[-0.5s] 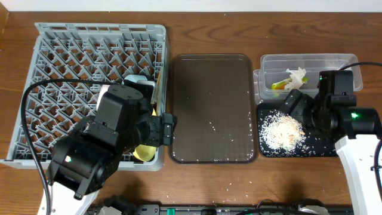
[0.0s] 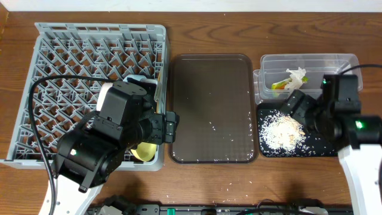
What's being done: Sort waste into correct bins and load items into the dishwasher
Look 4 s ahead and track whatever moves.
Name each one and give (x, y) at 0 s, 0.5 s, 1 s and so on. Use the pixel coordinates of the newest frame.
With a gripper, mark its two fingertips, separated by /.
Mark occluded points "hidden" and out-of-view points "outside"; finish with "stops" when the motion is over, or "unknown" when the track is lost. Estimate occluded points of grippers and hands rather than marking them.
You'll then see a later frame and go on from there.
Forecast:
robot's left gripper: (154, 105)/(185, 112) (153, 104)/(187, 113) (153, 104)/(187, 113) (153, 104)/(187, 113) (117, 84)/(154, 89) (94, 103)/(132, 108) (107, 114)/(141, 117) (108, 117)/(141, 119) (109, 117)/(141, 119)
robot's right gripper: (285, 103)/(311, 122) (311, 122)/(343, 135) (297, 117)/(325, 126) stops

